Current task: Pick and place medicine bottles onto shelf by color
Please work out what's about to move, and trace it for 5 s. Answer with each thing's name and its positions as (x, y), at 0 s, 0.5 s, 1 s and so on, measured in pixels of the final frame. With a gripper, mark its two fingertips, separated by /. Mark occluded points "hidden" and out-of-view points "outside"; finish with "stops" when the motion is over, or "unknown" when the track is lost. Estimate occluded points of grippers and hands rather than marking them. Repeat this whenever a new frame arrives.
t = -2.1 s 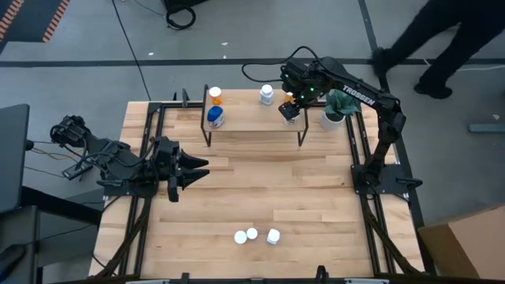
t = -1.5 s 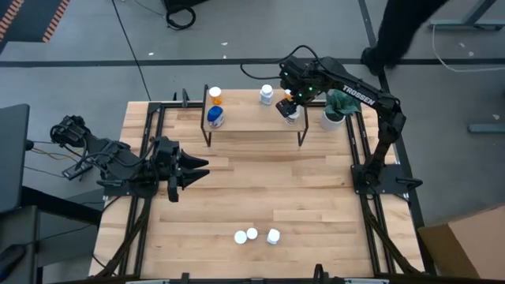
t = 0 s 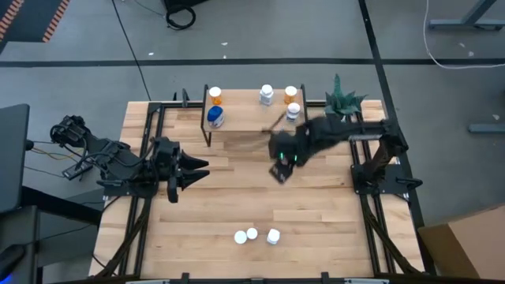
robot's left gripper: (209, 163)/(210, 172) (215, 196)/(213, 206) (228, 223)/(225, 234) (237, 229)/(237, 246) (239, 228)/(239, 247) (241, 232)/(240, 251) (241, 230)/(241, 248) (246, 236)/(245, 255) stops
robot's right gripper: (280, 168)/(291, 158) (283, 216)/(295, 208) (301, 237)/(314, 230) (309, 245)/(320, 235) stops

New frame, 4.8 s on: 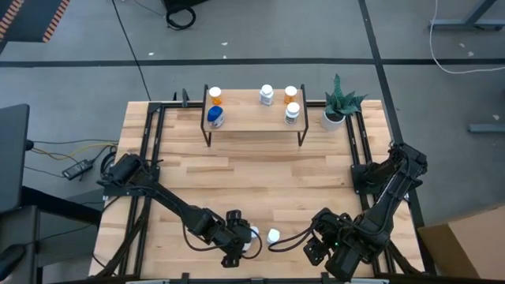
orange pill bottle with white cap: (245, 245) (245, 245) (244, 245) (243, 244) (241, 237) (239, 229) (238, 191) (235, 146) (233, 121) (238, 110) (244, 99)
robot's left gripper: (246, 233)/(246, 251) (246, 235)/(245, 253) (245, 236)/(244, 254) (246, 236)/(244, 252) (246, 237)/(245, 250) (244, 234)/(244, 248) (238, 188)/(240, 201) (237, 139)/(240, 151) (233, 116)/(238, 126) (236, 108)/(241, 118) (249, 92)/(253, 102)
robot's right gripper: (308, 243)/(320, 233) (308, 242)/(319, 233) (308, 242)/(319, 233) (308, 242)/(319, 233) (308, 242)/(319, 233) (308, 242)/(319, 233) (306, 240)/(318, 231) (298, 235)/(311, 228) (289, 228)/(302, 223) stops

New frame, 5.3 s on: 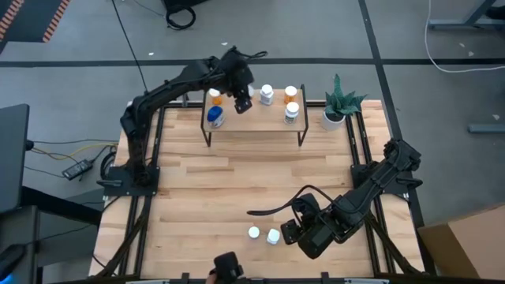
robot's left gripper: (246, 88)/(250, 98) (239, 90)/(244, 99) (239, 94)/(245, 102) (239, 91)/(246, 101) (235, 87)/(243, 97) (234, 94)/(241, 106) (239, 157)/(242, 172) (217, 198)/(220, 214) (215, 204)/(220, 219) stops
robot's right gripper: (287, 229)/(300, 224) (286, 229)/(300, 224) (286, 229)/(300, 224) (286, 228)/(300, 224) (286, 228)/(300, 224) (285, 229)/(298, 223) (286, 239)/(294, 227) (276, 246)/(283, 232) (268, 241)/(276, 225) stops

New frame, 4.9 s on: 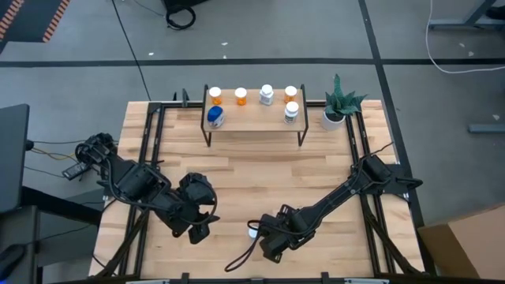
robot's left gripper: (215, 203)/(220, 218) (215, 204)/(219, 218) (215, 204)/(219, 218) (215, 204)/(219, 218) (213, 202)/(217, 216) (199, 191)/(202, 205) (198, 187)/(201, 200) (200, 182)/(205, 194) (208, 179)/(213, 189) (210, 177)/(216, 187) (224, 182)/(230, 197)
robot's right gripper: (269, 242)/(275, 227) (270, 240)/(277, 225) (272, 240)/(277, 229) (273, 240)/(277, 229) (264, 212)/(269, 202) (255, 148)/(262, 141) (260, 122)/(268, 116) (264, 115)/(272, 109) (265, 115)/(273, 108) (264, 112)/(274, 104) (264, 136)/(274, 126)

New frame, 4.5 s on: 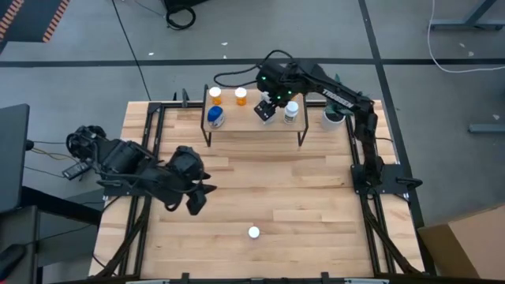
robot's left gripper: (210, 177)/(216, 187) (224, 182)/(230, 197) (210, 186)/(214, 201) (216, 185)/(220, 200) (247, 194)/(250, 209) (258, 212)/(260, 227) (256, 221)/(256, 236) (256, 224)/(255, 239) stops
robot's right gripper: (264, 112)/(274, 104) (264, 136)/(274, 126) (278, 176)/(287, 164) (284, 183)/(292, 170) (308, 194)/(314, 183) (318, 202)/(322, 188) stops

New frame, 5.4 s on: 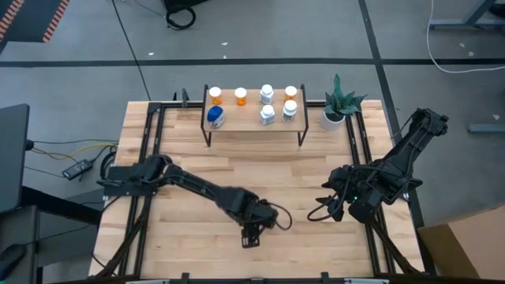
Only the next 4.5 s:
robot's left gripper: (253, 221)/(254, 232) (251, 178)/(255, 187) (241, 139)/(246, 147) (236, 113)/(242, 121) (240, 112)/(246, 119) (239, 110)/(244, 118) (238, 113)/(243, 120) (238, 112)/(244, 120) (238, 111)/(244, 120) (235, 104)/(242, 113)
robot's right gripper: (316, 200)/(322, 186) (316, 199)/(322, 186) (313, 193)/(320, 180) (307, 178)/(315, 167) (304, 169)/(314, 159) stops

